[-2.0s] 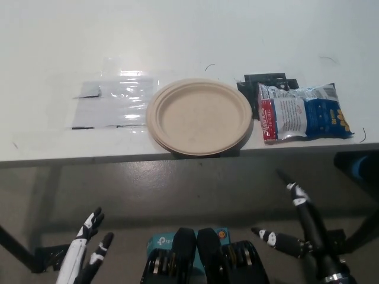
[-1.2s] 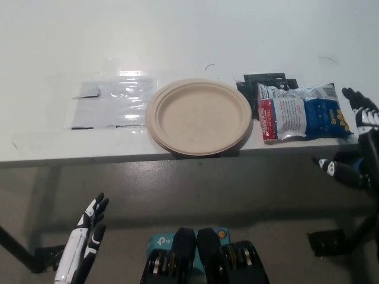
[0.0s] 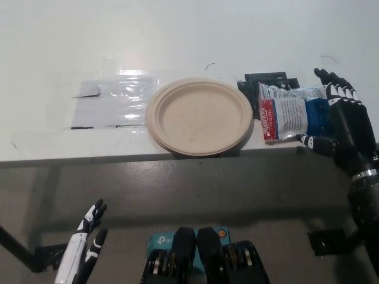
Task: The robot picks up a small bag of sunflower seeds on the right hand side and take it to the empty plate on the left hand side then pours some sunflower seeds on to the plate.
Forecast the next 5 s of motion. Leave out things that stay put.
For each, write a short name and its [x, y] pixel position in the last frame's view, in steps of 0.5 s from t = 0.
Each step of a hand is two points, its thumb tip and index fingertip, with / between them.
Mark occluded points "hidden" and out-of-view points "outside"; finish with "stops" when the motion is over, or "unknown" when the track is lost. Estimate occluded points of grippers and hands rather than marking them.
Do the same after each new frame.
left robot hand: [105, 230]/[101, 200] [104, 230]/[101, 201] [104, 230]/[100, 201] [103, 231]/[100, 202] [102, 231]/[99, 202] [101, 231]/[99, 202] [101, 233]/[100, 205] [102, 235]/[102, 208] stops
right robot hand: [297, 137]/[316, 70] [297, 142]/[313, 78] [296, 140]/[312, 77] [295, 142]/[310, 79] [294, 146]/[307, 83] [297, 150]/[309, 88] [304, 146]/[317, 82] [309, 141]/[325, 75] [311, 151]/[325, 88] [312, 151]/[327, 88] [313, 145]/[328, 80]

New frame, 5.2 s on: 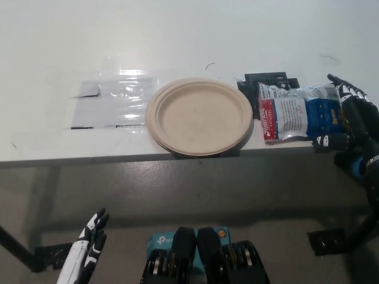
red, white and blue sunflower seed bag: [303, 113] [303, 113] [303, 113] [303, 113] [297, 103] [298, 93] [276, 96] [248, 104] [249, 106] [248, 107] [243, 105]
beige paper plate: [199, 117] [199, 117] [199, 117] [199, 117] [197, 117] [198, 117] [194, 118] [188, 118] stops
left robot hand: [104, 235]/[104, 209] [105, 235]/[104, 210] [105, 237]/[105, 211] [106, 237]/[105, 211] [106, 237]/[106, 212] [105, 237]/[105, 211] [105, 237]/[105, 211] [105, 237]/[105, 211] [107, 237]/[108, 211] [111, 235]/[112, 208] [116, 231]/[118, 204]
right robot hand: [313, 142]/[329, 76] [313, 142]/[328, 78] [309, 141]/[324, 79] [306, 139]/[319, 77] [295, 124]/[299, 87] [293, 104]/[298, 84] [267, 102]/[268, 83] [235, 105]/[231, 85] [238, 111]/[227, 90] [243, 111]/[227, 86] [239, 109]/[223, 88]

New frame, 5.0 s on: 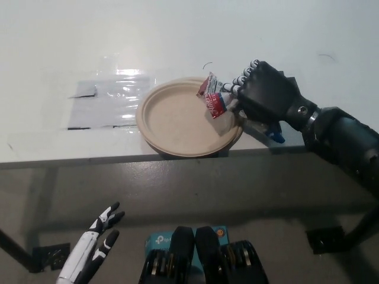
red, white and blue sunflower seed bag: [243, 105] [238, 108] [238, 101] [219, 107] [219, 113] [246, 94] [248, 101] [242, 109] [232, 111] [218, 106] [211, 100]
beige paper plate: [188, 118] [187, 118] [186, 118] [187, 119] [192, 119] [187, 119] [183, 119] [180, 117] [176, 116] [179, 114] [183, 115]
left robot hand: [116, 231]/[118, 204] [120, 229]/[121, 198] [122, 230]/[123, 199] [123, 230]/[124, 199] [123, 230]/[124, 199] [124, 230]/[126, 198] [126, 230]/[127, 198] [127, 230]/[129, 198] [126, 233]/[128, 199] stops
right robot hand: [239, 109]/[223, 88] [233, 110]/[214, 96] [231, 104]/[216, 96] [210, 115]/[195, 114] [210, 124]/[196, 127] [235, 101]/[221, 95] [235, 113]/[222, 104] [227, 124]/[214, 117] [215, 127]/[202, 122] [200, 122]/[187, 117] [198, 111]/[184, 105]

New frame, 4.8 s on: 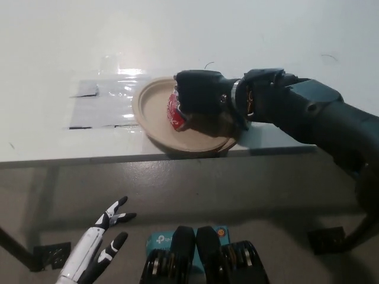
red, white and blue sunflower seed bag: [210, 102] [213, 96] [219, 99] [234, 104] [259, 92] [254, 91] [252, 75] [253, 77] [252, 89] [251, 92] [252, 93]
beige paper plate: [184, 114] [183, 118] [182, 117] [182, 117] [182, 117] [182, 117] [182, 117] [182, 117] [182, 117] [181, 113] [176, 96]
small striped sunflower seed: hidden [178, 125] [181, 123] [181, 123] [181, 123] [181, 123] [181, 123] [181, 123] [181, 123] [180, 119] [180, 104]
left robot hand: [124, 234]/[126, 198] [125, 235]/[126, 198] [126, 235]/[125, 197] [119, 239]/[120, 203] [104, 240]/[108, 209] [104, 248]/[109, 217] [104, 254]/[109, 225] [103, 256]/[107, 226] [102, 257]/[106, 227] [101, 255]/[105, 226] [102, 249]/[106, 221]
right robot hand: [193, 114]/[179, 108] [204, 105]/[191, 99] [212, 108]/[198, 99] [236, 117]/[223, 102] [260, 101]/[253, 81] [255, 101]/[248, 77] [251, 82]/[248, 58] [254, 82]/[248, 58] [244, 100]/[228, 62] [231, 115]/[210, 74] [219, 135]/[204, 91]

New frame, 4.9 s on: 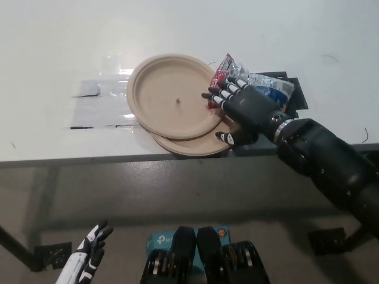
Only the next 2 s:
small striped sunflower seed: [178, 101] [186, 120] [186, 120] [180, 122] [184, 121]
left robot hand: [102, 250]/[106, 222] [103, 245]/[107, 217] [112, 224]/[115, 197] [121, 219]/[126, 193] [115, 236]/[120, 210]
right robot hand: [217, 134]/[203, 95] [226, 137]/[210, 76] [221, 143]/[212, 61] [255, 253]/[269, 182] [257, 261]/[280, 197]

